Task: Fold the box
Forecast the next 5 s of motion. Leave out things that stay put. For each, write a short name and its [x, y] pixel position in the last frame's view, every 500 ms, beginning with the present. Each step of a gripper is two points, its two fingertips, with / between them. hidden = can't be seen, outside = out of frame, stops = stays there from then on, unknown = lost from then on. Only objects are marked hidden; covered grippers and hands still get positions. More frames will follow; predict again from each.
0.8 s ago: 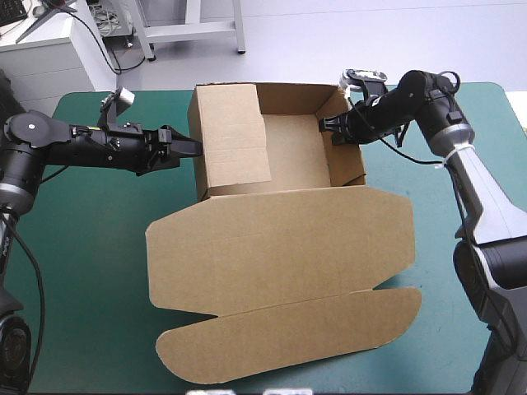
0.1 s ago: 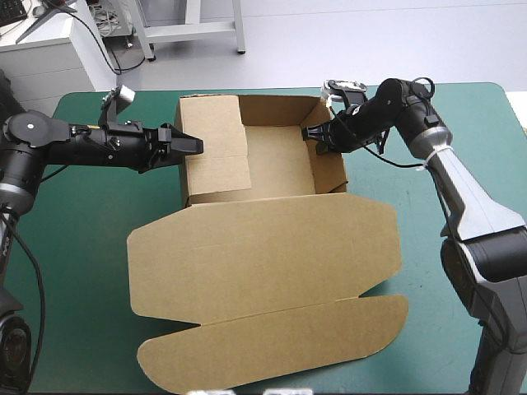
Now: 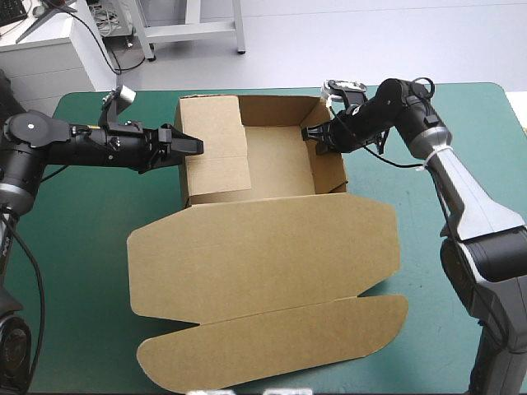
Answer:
brown cardboard box: [265, 244] [243, 252] [240, 256] [242, 258] [252, 251] [267, 262] stops
left gripper: [203, 151]/[203, 143] [178, 179]/[180, 172] [154, 196]/[157, 189] [155, 192]/[159, 188] [171, 177]/[177, 175] [202, 185]/[207, 184] [207, 186]/[212, 185] [203, 182]/[225, 183] [200, 178]/[236, 181] [194, 136]/[223, 139] [161, 87]/[182, 101]
right gripper: [318, 151]/[324, 152] [293, 158]/[299, 159] [283, 158]/[289, 159] [294, 162]/[301, 162] [311, 161]/[319, 161] [334, 184]/[340, 182] [335, 188]/[342, 187] [333, 190]/[350, 188] [332, 184]/[358, 182] [338, 144]/[366, 142] [344, 141]/[372, 141]

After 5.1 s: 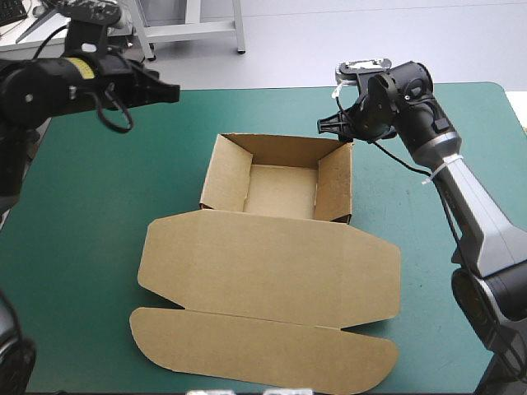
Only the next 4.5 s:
brown cardboard box: [270, 264] [270, 264] [275, 261] [304, 245] [451, 230] [458, 236] stops
left gripper: [156, 80]/[176, 96] [123, 267]/[136, 305] [128, 330]/[140, 375] [128, 333]/[139, 378] [128, 339]/[139, 382] [128, 339]/[139, 382] [128, 339]/[139, 382] [128, 339]/[139, 382] [128, 336]/[140, 379] [128, 333]/[141, 378]
right gripper: [344, 142]/[372, 142] [335, 175]/[363, 176] [336, 186]/[359, 185] [376, 174]/[385, 174] outside outside outside [498, 125]/[525, 136] [444, 286]/[475, 265] [422, 349]/[446, 312]

